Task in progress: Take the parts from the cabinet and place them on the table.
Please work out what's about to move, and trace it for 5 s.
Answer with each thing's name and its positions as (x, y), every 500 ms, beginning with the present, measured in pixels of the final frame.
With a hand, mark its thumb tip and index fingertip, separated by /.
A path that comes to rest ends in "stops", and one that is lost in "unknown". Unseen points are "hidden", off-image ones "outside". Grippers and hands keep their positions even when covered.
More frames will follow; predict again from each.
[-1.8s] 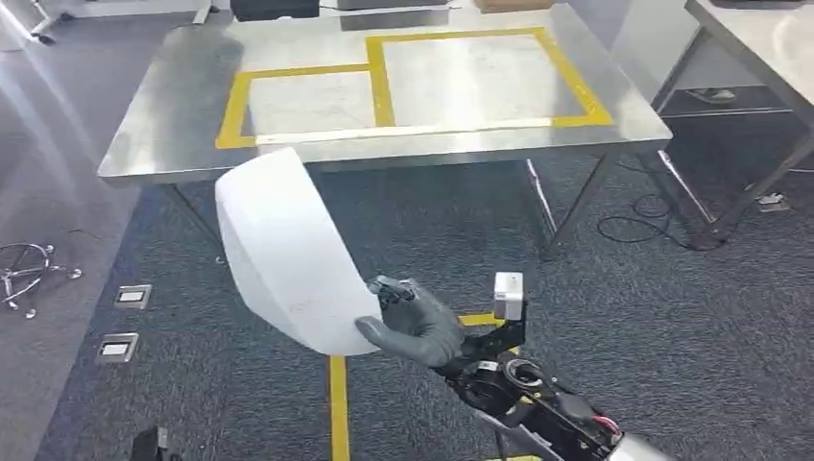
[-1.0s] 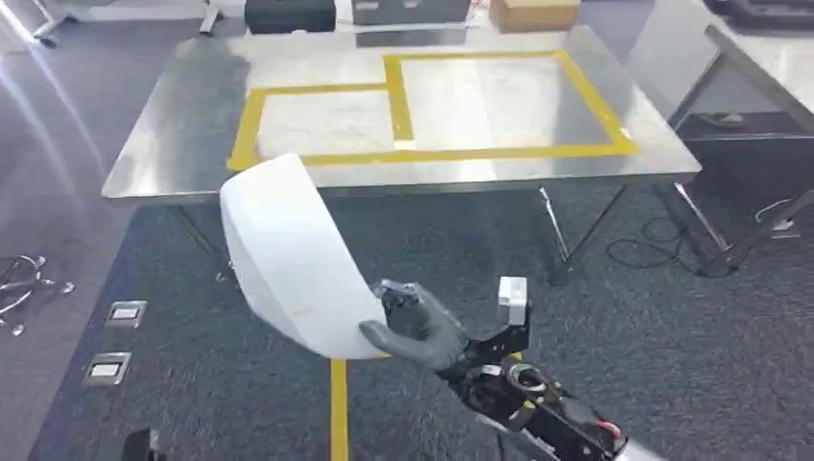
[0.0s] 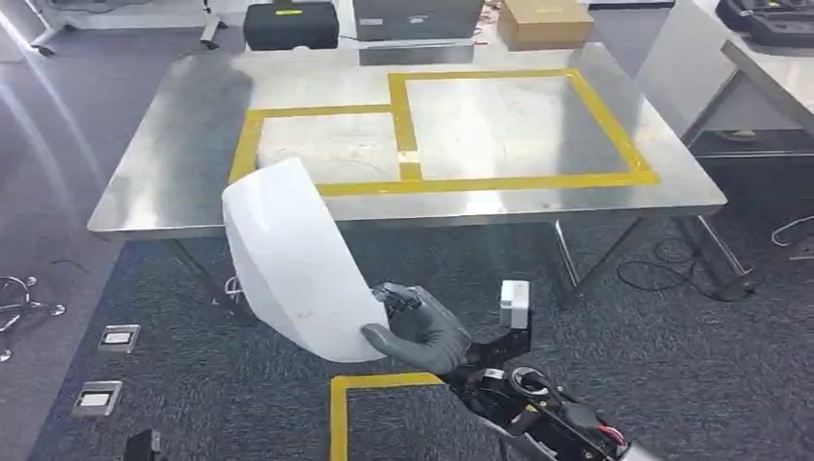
white mirror cover: (298, 265) (275, 269) (298, 262) (300, 262) (304, 258) (229, 257) (220, 283) (233, 296) (247, 304) (254, 310) (262, 306)
right robot hand: (364, 330)/(371, 295) (347, 331)/(354, 295) (365, 326)/(371, 293) (363, 321)/(371, 290) (357, 304)/(367, 282) (297, 293)/(292, 275) (268, 316)/(263, 296) (266, 328)/(263, 287) (269, 335)/(265, 268) (258, 320)/(269, 255) (265, 300)/(242, 251)

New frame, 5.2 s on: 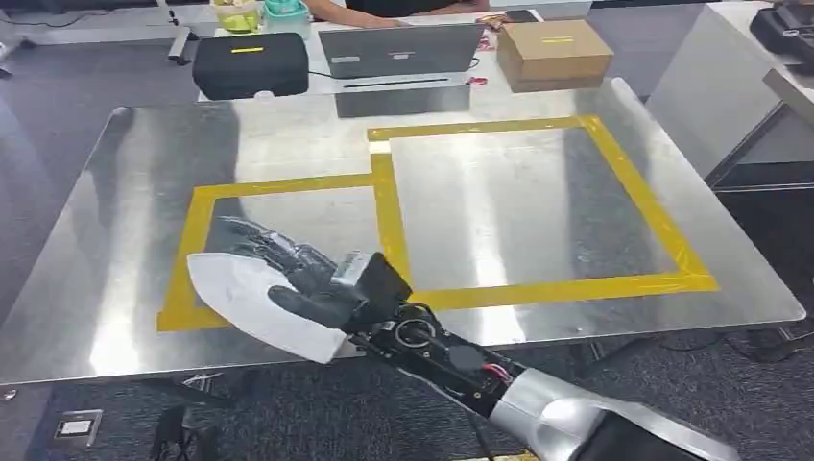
white mirror cover: (266, 304) (271, 304) (277, 303) (279, 294) (278, 272) (276, 250) (297, 224) (323, 196) (258, 194) (215, 199) (145, 220)
right robot hand: (270, 293)/(229, 250) (321, 321)/(285, 258) (371, 349)/(341, 267) (404, 365)/(377, 272) (411, 363)/(381, 272) (417, 362)/(386, 271) (431, 359)/(391, 270) (446, 357)/(397, 269) (490, 350)/(378, 273) (544, 319)/(403, 268) (568, 310)/(422, 262)

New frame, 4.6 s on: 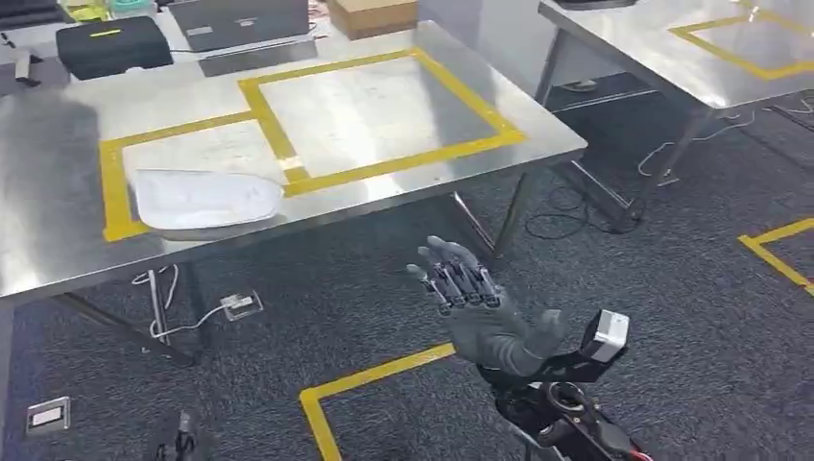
white mirror cover: (206, 200) (130, 225) (53, 251) hidden hidden hidden hidden hidden hidden hidden hidden
right robot hand: (555, 313)/(408, 267) (571, 309)/(425, 260) (588, 306)/(441, 253) outside outside outside outside outside outside outside outside

